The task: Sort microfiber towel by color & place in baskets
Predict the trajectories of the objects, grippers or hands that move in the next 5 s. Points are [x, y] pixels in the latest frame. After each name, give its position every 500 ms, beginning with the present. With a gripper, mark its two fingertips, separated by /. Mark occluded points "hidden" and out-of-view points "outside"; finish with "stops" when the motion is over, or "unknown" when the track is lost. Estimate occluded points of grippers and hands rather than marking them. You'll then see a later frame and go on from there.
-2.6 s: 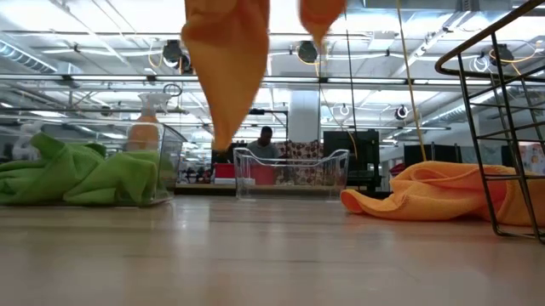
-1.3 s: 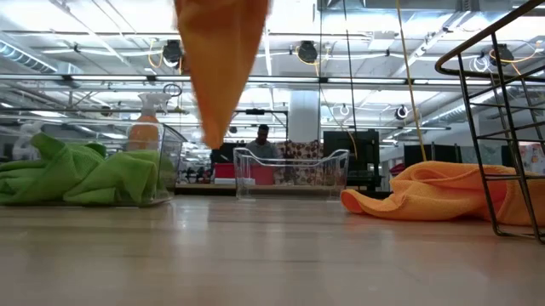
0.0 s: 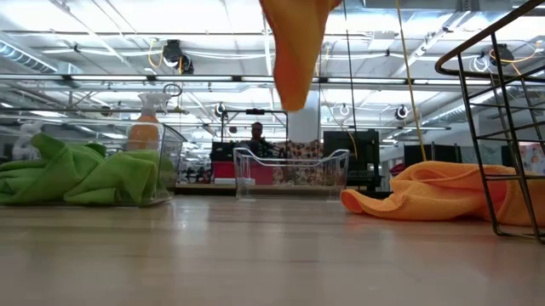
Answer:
orange towel with white tag: [298, 36] [303, 27] [310, 21] [318, 17] [326, 13] [330, 12] [328, 21] [332, 29] [338, 36] [343, 43] [341, 39]
robot's left gripper: outside outside/[293, 7] outside outside outside outside outside outside outside outside outside
robot's right gripper: outside outside outside outside outside outside outside [383, 8]/[360, 24] [378, 18]/[373, 20] outside outside

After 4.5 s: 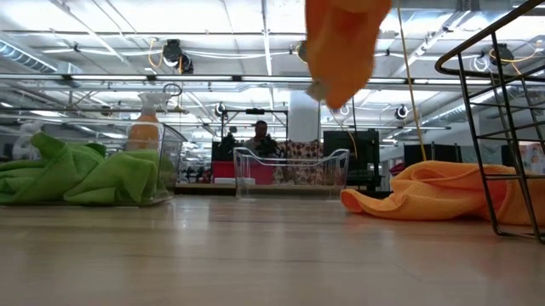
orange towel with white tag: [343, 43] [341, 39] [338, 36] [334, 54] [307, 107] [278, 143] [283, 159] [288, 174] stops
robot's left gripper: outside outside outside [341, 30]/[342, 31] [310, 97]/[311, 99] [279, 135]/[281, 135] [277, 148]/[285, 153] [269, 142]/[278, 149] [264, 117]/[274, 117] [293, 97]/[301, 96] [285, 111]/[290, 111]
robot's right gripper: outside outside [388, 0]/[381, 5] [413, 46]/[404, 44] [419, 38]/[413, 34] [412, 33]/[410, 28] [412, 33]/[410, 28] [411, 32]/[409, 28] [429, 49]/[423, 48] [447, 123]/[434, 125] [464, 193]/[447, 192]

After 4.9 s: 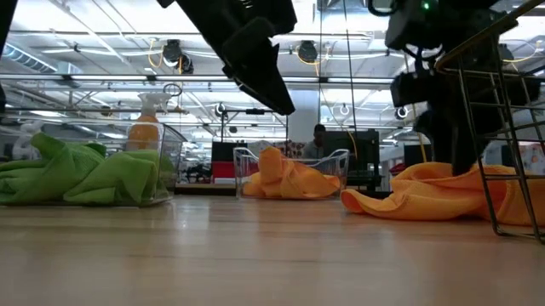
orange microfiber towel: [451, 194] [455, 196] [403, 163] [352, 129] [313, 98] [325, 76] [325, 70] [293, 70] [301, 79] [312, 85] [308, 84]
robot's left gripper: [286, 111]/[291, 111] [296, 101]/[305, 97] [300, 98]/[308, 94] [296, 100]/[303, 100] [307, 51]/[326, 54] [312, 5]/[335, 6] outside outside outside outside outside
robot's right gripper: [458, 183]/[442, 184] [468, 211]/[461, 208] [400, 169]/[400, 169] [330, 60]/[330, 60] outside outside outside [349, 12]/[347, 15] [385, 29]/[373, 45] [347, 6]/[349, 23] [299, 28]/[306, 36]

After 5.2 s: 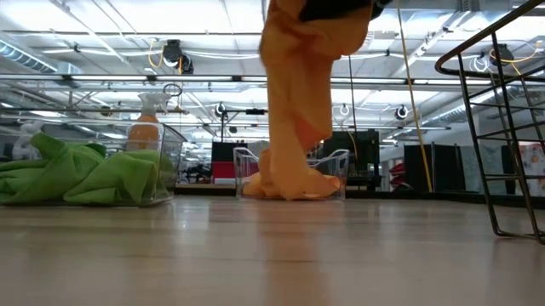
orange microfiber towel: [305, 83] [329, 49] [333, 47] [335, 47] [340, 45] [360, 29] [379, 13] [376, 6] [353, 9] [357, 13] [345, 23]
robot's left gripper: outside outside [279, 1]/[282, 10] outside outside/[326, 4] [294, 17]/[301, 47] outside outside outside outside outside
robot's right gripper: [300, 29]/[303, 32] outside outside outside outside outside outside outside [324, 1]/[324, 2] [341, 22]/[339, 28] outside

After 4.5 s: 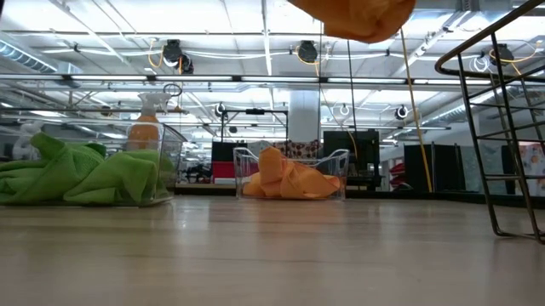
orange microfiber towel: [358, 14] [344, 24] [326, 44] [304, 101] [302, 135] [303, 141] [301, 138] [297, 137] [298, 130] [296, 130] [293, 139]
robot's left gripper: outside outside [320, 25]/[322, 26] [291, 94]/[293, 93] [301, 135]/[303, 134] [298, 141]/[303, 136] [292, 135]/[303, 126] [289, 138]/[300, 132] [299, 108]/[308, 105] [294, 119]/[297, 124] [298, 114]/[298, 128]
robot's right gripper: [343, 21]/[341, 28] outside [448, 9]/[429, 23] [439, 8]/[427, 15] stops

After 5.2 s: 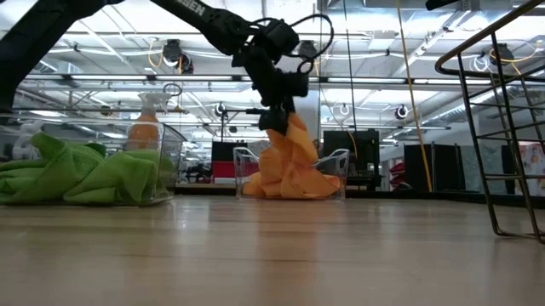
orange microfiber towel: [292, 144] [307, 154] [312, 162] [313, 165] [313, 165] [313, 165] [313, 166] [308, 162] [309, 164] [304, 167] [301, 167]
robot's left gripper: [294, 115]/[290, 134] [311, 100]/[304, 123] [289, 120]/[293, 129] [302, 140]/[303, 150] [293, 153]/[293, 154] [305, 125]/[306, 126] [287, 160]/[288, 161] [267, 158]/[267, 159] [312, 122]/[314, 123] [293, 168]/[294, 169] [279, 179]/[280, 179]

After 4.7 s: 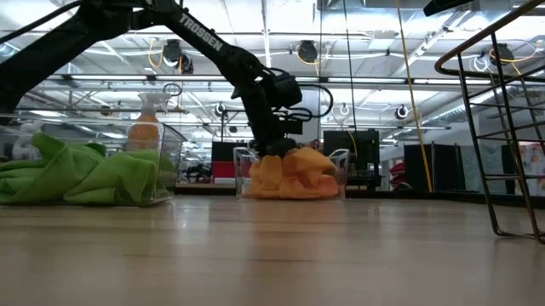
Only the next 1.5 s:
robot's left gripper: [279, 178]/[280, 179] [276, 175]/[277, 176] [285, 124]/[285, 123] [288, 155]/[289, 156]

